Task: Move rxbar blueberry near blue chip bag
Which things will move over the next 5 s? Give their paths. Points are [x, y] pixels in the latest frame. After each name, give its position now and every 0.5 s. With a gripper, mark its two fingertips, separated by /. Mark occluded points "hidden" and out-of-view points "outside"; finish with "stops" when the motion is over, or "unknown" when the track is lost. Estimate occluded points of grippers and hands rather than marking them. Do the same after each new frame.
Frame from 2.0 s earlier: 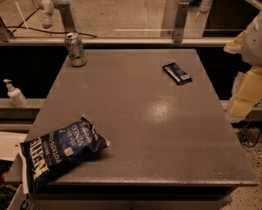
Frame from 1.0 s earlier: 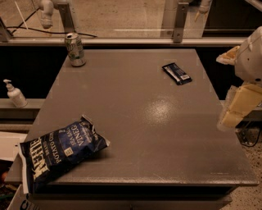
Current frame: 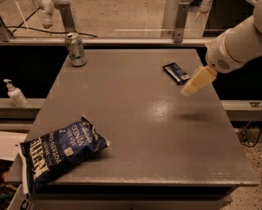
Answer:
dark blue RXBAR snack bar: [177, 74] [177, 74] [177, 74] [177, 74] [177, 74] [177, 74] [177, 74] [177, 74] [177, 75] [176, 73] [172, 69]
white robot gripper with yellow fingers: [184, 93]/[205, 45] [182, 92]/[204, 46] [178, 90]/[201, 50] [172, 87]/[197, 53] [167, 84]/[192, 56] [164, 81]/[187, 60] [169, 78]/[182, 66] [173, 77]/[180, 69] [173, 78]/[180, 70] [172, 76]/[179, 69] [169, 72]/[174, 66]

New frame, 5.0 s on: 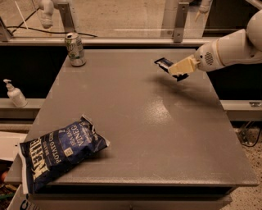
dark blue RXBAR snack bar: [172, 69] [170, 71] [168, 72] [161, 85] [152, 105] [141, 125] [131, 142] [128, 149] [127, 152] stops
white robot gripper with yellow fingers: [169, 72]/[174, 66] [168, 74]/[173, 67] [167, 75]/[172, 67] [161, 90]/[165, 78] [155, 110]/[156, 96] [144, 132]/[143, 114] [134, 149]/[131, 130] [130, 156]/[128, 136] [129, 159]/[128, 138] [132, 165]/[129, 132] [140, 178]/[135, 113]

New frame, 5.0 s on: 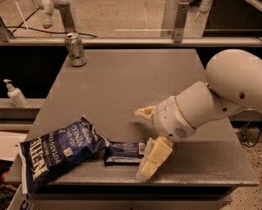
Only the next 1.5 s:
white robot gripper with yellow fingers: [140, 178]/[135, 113] [152, 151]/[152, 94] [172, 125]/[178, 75] [186, 110]/[195, 64]

